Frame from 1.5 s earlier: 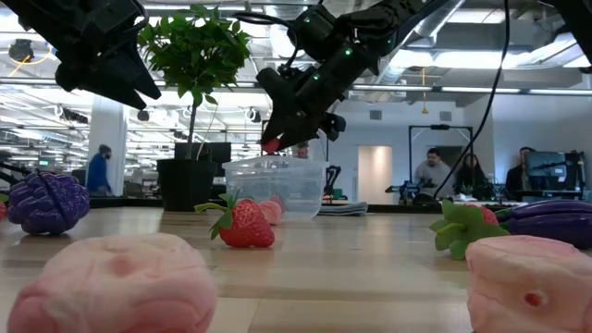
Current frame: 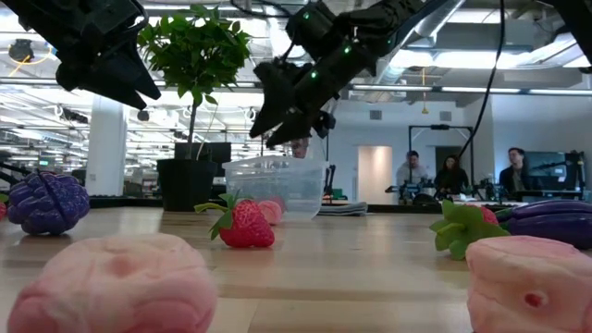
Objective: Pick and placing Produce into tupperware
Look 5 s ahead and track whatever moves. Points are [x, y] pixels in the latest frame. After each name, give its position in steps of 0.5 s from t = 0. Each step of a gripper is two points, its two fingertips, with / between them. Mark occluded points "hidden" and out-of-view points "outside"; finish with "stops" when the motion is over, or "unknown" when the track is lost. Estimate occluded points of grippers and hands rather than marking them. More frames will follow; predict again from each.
robot's right gripper: [255, 133]/[271, 143] [284, 81]/[294, 94] [355, 63]/[357, 83] [471, 81]/[463, 106] [558, 118]/[540, 140] [587, 170]/[564, 182] [553, 208]/[542, 209] [530, 213]/[519, 213] [542, 223]/[530, 222] [550, 231]/[537, 226] [550, 231]/[537, 226]

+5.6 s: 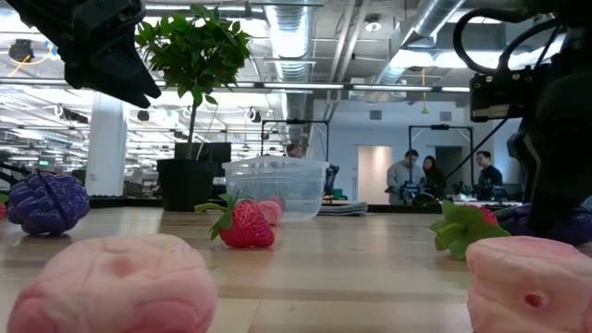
purple eggplant: [549, 223] [549, 223] [546, 219] [533, 206] [466, 166] [381, 122] [344, 103] [314, 88] [310, 86] [304, 100] [284, 131]
robot's left gripper: [150, 105]/[159, 96] [149, 105]/[158, 97] [149, 105]/[158, 97] [149, 105]/[158, 97] [148, 107]/[157, 98] [143, 109]/[149, 99] [143, 104]/[150, 93] [148, 98]/[158, 87] [151, 95]/[161, 84] stops
robot's right gripper: [532, 229]/[526, 226] [532, 228]/[526, 226] [532, 229]/[527, 226] [516, 211]/[513, 212] [450, 164]/[450, 170] [368, 117]/[373, 125] [315, 87]/[321, 95] [301, 79]/[308, 86] [302, 81]/[309, 87] [296, 90]/[303, 96] [275, 126]/[283, 132]

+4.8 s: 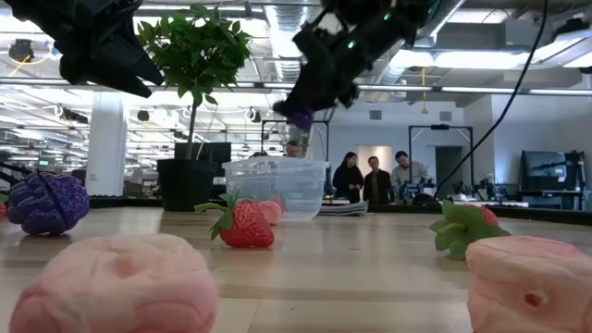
purple eggplant: [297, 116] [278, 145] [275, 161] [277, 172] [278, 196] stops
robot's left gripper: [152, 94]/[162, 83] [152, 93]/[163, 82] [153, 92]/[164, 82] [153, 92]/[164, 81] [153, 92]/[164, 81] [153, 92]/[164, 82] [152, 93]/[163, 82] [152, 93]/[163, 82] [151, 95]/[161, 84] [148, 99]/[156, 87] [111, 108]/[87, 88]
robot's right gripper: [286, 110]/[294, 115] [261, 137]/[270, 142] [266, 155]/[275, 159] [267, 155]/[275, 160] [264, 154]/[277, 161] [267, 134]/[279, 142] [299, 108]/[307, 118] [325, 91]/[329, 101] [390, 84]/[390, 99] [469, 56]/[465, 84] [526, 68]/[517, 99]

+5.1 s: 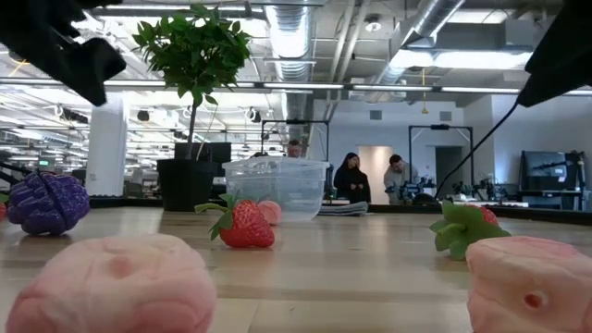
purple grape bunch: [48, 203] [48, 203] [48, 203] [48, 203] [48, 203] [48, 203] [50, 203] [97, 180] [157, 130] [217, 76] [259, 51]
robot's left gripper: [102, 102]/[64, 79] [75, 153]/[2, 146] [92, 173]/outside [103, 178]/[2, 180] [98, 210]/outside [89, 228]/outside [74, 230]/[6, 234] [110, 210]/[54, 213] [196, 135]/[170, 131] [254, 63]/[245, 55] [262, 66]/[256, 62]
robot's right gripper: [526, 73]/[519, 103] [534, 77]/[528, 107] [567, 77]/[558, 110] [564, 79]/[556, 110] [562, 78]/[554, 110] [558, 83]/[551, 113] [556, 87]/[551, 114] stops

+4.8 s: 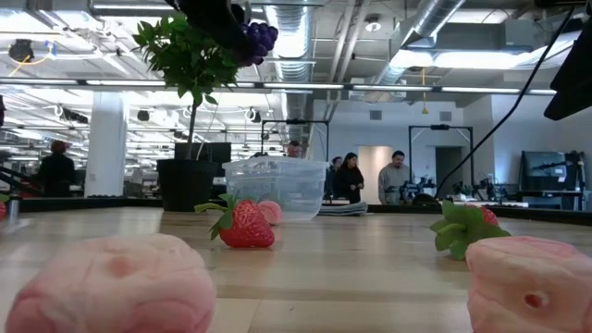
purple grape bunch: [253, 43] [266, 63] [283, 124] [283, 133] [284, 142] [284, 145] [283, 146] [280, 149] [278, 150] [278, 151] [281, 164]
robot's left gripper: [260, 62]/[253, 56] [269, 80]/[266, 77] [281, 137]/[278, 137] [283, 156]/[282, 156] [280, 157]/[281, 157] [280, 156]/[281, 157] [280, 156]/[281, 157] [280, 155]/[282, 156] [278, 158]/[279, 158] stops
robot's right gripper: [556, 88]/[549, 115] [556, 88]/[549, 115] [554, 87]/[548, 114] [549, 86]/[543, 113] [540, 84]/[536, 110] stops

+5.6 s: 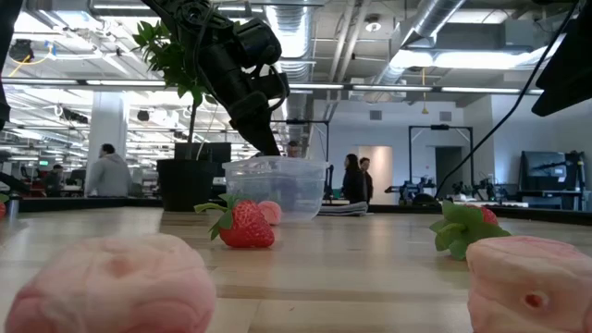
purple grape bunch: [287, 191] [296, 199] stops
robot's left gripper: [276, 159]/[278, 159] [275, 160]/[276, 159] [264, 162]/[264, 158] [252, 145]/[245, 137] [241, 104]/[231, 91] [231, 130]/[227, 119] [232, 156]/[233, 147] [244, 183]/[246, 177] [251, 198]/[255, 192] [253, 203]/[256, 199] [266, 213]/[270, 209]
robot's right gripper: [541, 85]/[537, 111] [541, 85]/[537, 111] [541, 90]/[537, 113] [536, 96]/[533, 116] [522, 116]/[524, 131] [526, 116]/[527, 131] [530, 118]/[530, 133] [519, 118]/[522, 134] stops

